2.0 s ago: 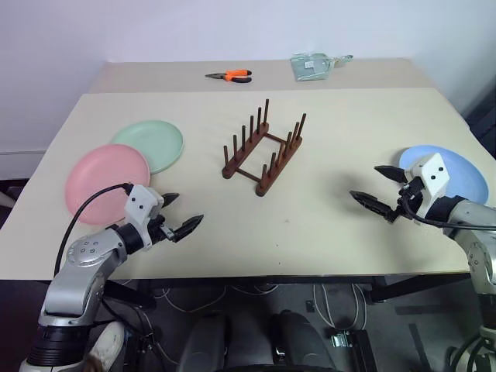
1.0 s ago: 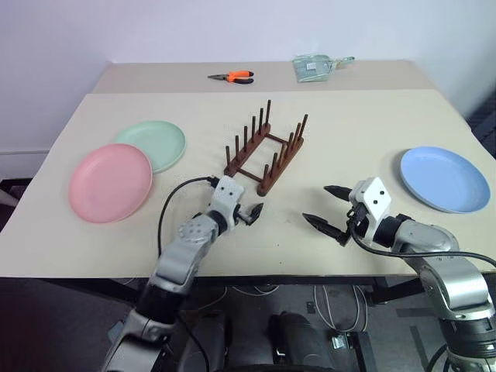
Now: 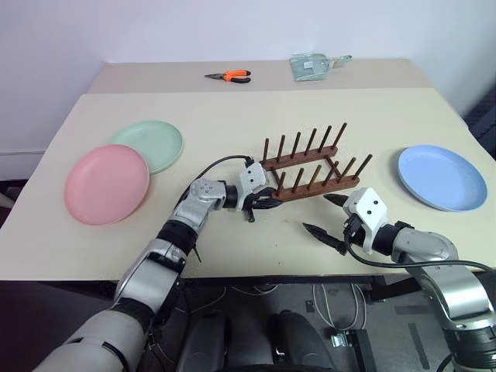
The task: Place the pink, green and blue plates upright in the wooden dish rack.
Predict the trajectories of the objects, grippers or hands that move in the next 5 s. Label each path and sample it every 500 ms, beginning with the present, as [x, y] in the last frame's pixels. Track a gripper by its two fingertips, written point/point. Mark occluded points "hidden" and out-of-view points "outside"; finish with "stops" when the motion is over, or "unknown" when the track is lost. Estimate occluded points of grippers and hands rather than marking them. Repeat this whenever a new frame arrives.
wooden dish rack: [312, 167] [310, 167] [303, 158] [295, 146] stops
pink plate: [109, 184] [109, 184] [105, 186] [99, 188] [101, 187] [108, 184] [116, 183] [153, 105] [219, 77] [260, 76] [300, 76]
blue plate: [443, 178] [443, 178] [439, 176] [432, 173] stops
left gripper: [280, 194]/[283, 202] [270, 216]/[273, 219] [275, 202]/[278, 206] [257, 176]/[262, 179] [175, 189]/[183, 185] [77, 197]/[88, 184] [85, 210]/[88, 204] [106, 129]/[108, 125] [165, 84]/[167, 80] [194, 103]/[199, 104] [216, 141]/[225, 151]
right gripper: [323, 195]/[302, 223] [337, 205]/[336, 213] [332, 188]/[333, 192] [321, 169]/[319, 174] [307, 174]/[298, 191] [293, 172]/[279, 203] [290, 175]/[276, 208] [270, 137]/[257, 180] [253, 109]/[251, 147] [269, 105]/[273, 115] [303, 95]/[308, 100]

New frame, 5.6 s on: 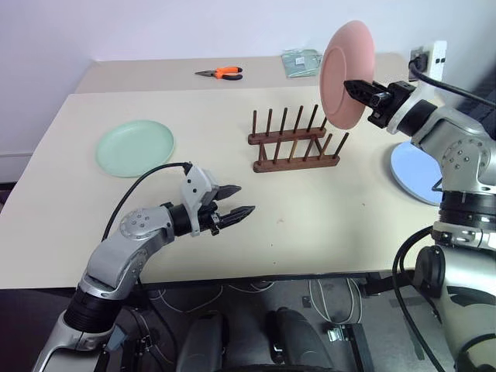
pink plate: [347, 75] [343, 106] [346, 115] [348, 116] [347, 116] [345, 115] [341, 113] stops
green plate: [137, 148] [137, 148] [140, 147] [143, 146] [162, 124] [203, 97] [249, 75] [269, 49] [319, 62] [321, 79] [313, 81]
left gripper: [242, 188]/[256, 206] [240, 189]/[254, 208] [184, 178]/[194, 186] [118, 164]/[119, 158] [136, 142]/[138, 138] [165, 114]/[169, 109] [201, 84]/[208, 77] [96, 76]/[128, 61] [225, 175]/[246, 194] [237, 182]/[257, 202] [237, 182]/[257, 203]
right gripper: [344, 83]/[349, 81] [349, 75]/[362, 70] [313, 97]/[320, 104] [251, 143]/[243, 167] [253, 142]/[240, 178] [253, 128]/[245, 157] [252, 113]/[256, 119] [268, 85]/[264, 91] [311, 67]/[318, 66] [314, 77]/[320, 76] [305, 75]/[314, 74]

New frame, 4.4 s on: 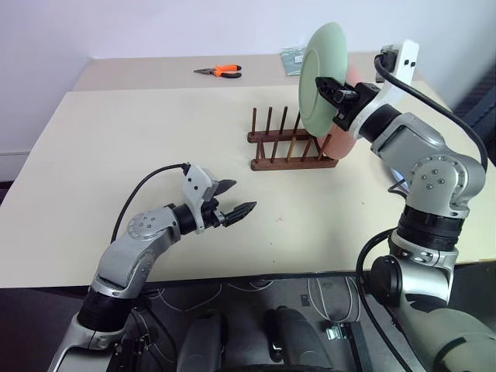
green plate: [322, 80] [315, 74] [306, 109] [311, 114] [307, 114] stops
blue plate: [435, 174] [435, 174] [435, 174] [439, 175] [436, 172] [440, 170] hidden [264, 68] [269, 89] [272, 105] [273, 109]
left gripper: [237, 181]/[257, 202] [237, 182]/[257, 203] [237, 182]/[257, 203] [241, 183]/[260, 204] [253, 185]/[271, 211] [248, 187]/[267, 212] [236, 180]/[256, 203] [208, 172]/[229, 191] [210, 177]/[232, 196] [208, 180]/[230, 199] [201, 183]/[222, 202]
right gripper: [315, 78]/[322, 77] [308, 73]/[314, 72] [295, 85]/[314, 81] [353, 91]/[389, 61] [389, 183]/[407, 172] [404, 149]/[408, 142] [368, 10]/[375, 10] [255, 55]/[263, 54] [262, 69]/[268, 67] [281, 88]/[284, 90] [327, 126]/[321, 134]

